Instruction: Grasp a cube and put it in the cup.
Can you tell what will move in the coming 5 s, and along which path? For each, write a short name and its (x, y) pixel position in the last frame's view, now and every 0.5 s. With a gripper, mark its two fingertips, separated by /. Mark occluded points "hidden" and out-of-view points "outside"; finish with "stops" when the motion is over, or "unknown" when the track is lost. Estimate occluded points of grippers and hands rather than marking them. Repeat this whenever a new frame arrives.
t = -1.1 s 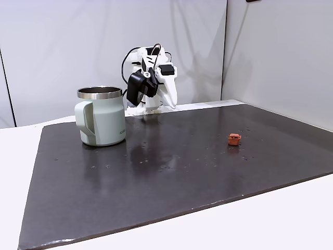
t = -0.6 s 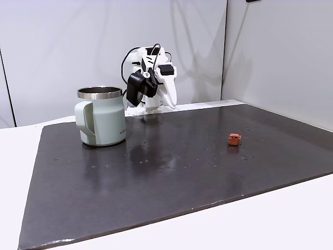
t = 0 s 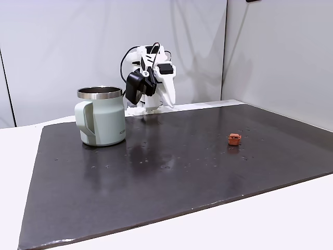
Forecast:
gripper: (172, 108)/(172, 108) (183, 85)/(183, 85) (192, 89)/(192, 89) (202, 96)/(202, 96) (214, 99)/(214, 99) (217, 101)/(217, 101) (223, 108)/(223, 108) (234, 113)/(236, 112) (239, 115)/(241, 115) (236, 117)/(258, 114) (227, 127)/(249, 128)

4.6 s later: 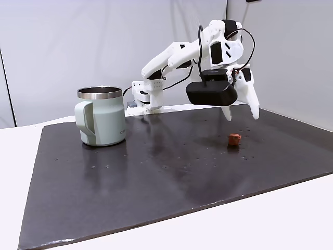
small orange cube: (235, 140) (235, 140) (232, 139) (230, 139) (227, 138) (229, 121) (226, 98) (198, 57) (133, 45) (100, 55) (93, 66)
gripper: (234, 119)/(255, 118) (226, 130)/(248, 132) (225, 140)/(246, 143) (225, 142)/(243, 145) (225, 142)/(232, 143) (226, 141)/(232, 141) (228, 105)/(234, 103) (201, 62)/(204, 57) (129, 55)/(128, 50) (100, 61)/(98, 58) (91, 71)/(89, 70)

